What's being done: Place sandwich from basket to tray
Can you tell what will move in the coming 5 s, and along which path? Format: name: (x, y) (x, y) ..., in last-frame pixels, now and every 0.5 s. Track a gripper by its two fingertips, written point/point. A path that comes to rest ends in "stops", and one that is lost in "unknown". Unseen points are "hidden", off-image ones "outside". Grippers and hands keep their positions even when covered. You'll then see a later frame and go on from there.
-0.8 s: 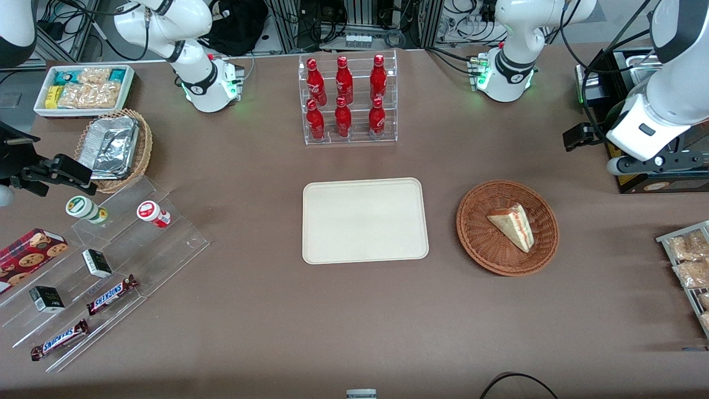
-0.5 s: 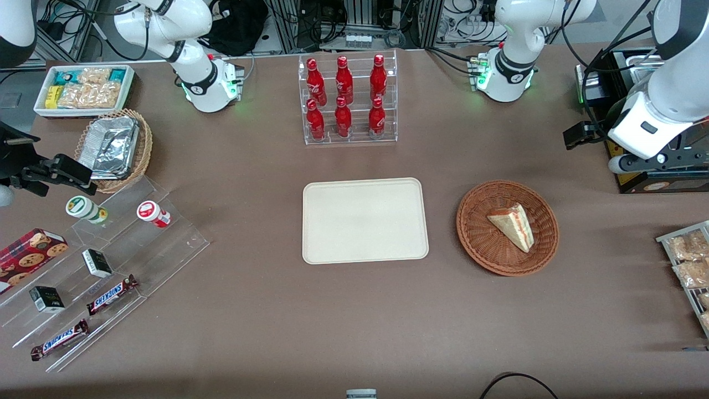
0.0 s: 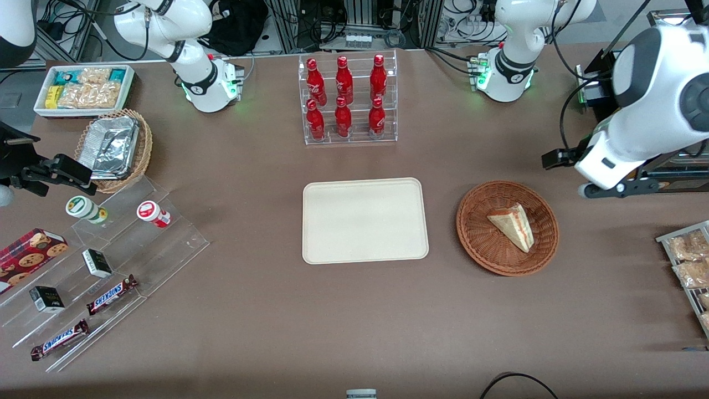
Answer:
triangular sandwich: (513, 226) (513, 226) (513, 226) (513, 226) (513, 226) (513, 226) (512, 225) (501, 215) (452, 215) (404, 215) (377, 216)
gripper: (551, 164)/(593, 159) (533, 182)/(569, 179) (522, 195)/(555, 188) (513, 211)/(538, 194) (509, 221)/(528, 199) (508, 221)/(524, 202) (514, 215)/(518, 211) (504, 201)/(508, 198) (451, 192)/(456, 191) (406, 191)/(410, 190) (376, 193)/(380, 193)

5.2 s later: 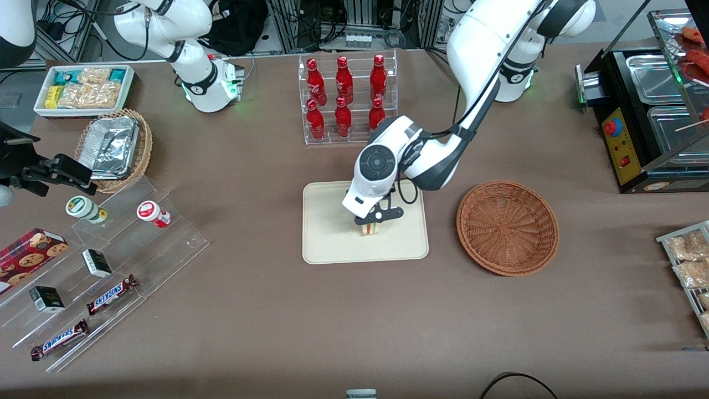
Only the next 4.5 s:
gripper: (370, 196)/(375, 195) (367, 202)/(371, 201) (367, 203)/(374, 201) (356, 203)/(382, 196) (380, 197)/(412, 187) (432, 212)/(466, 199) (479, 204)/(516, 192) (528, 177)/(568, 170) (568, 155)/(612, 154) unknown

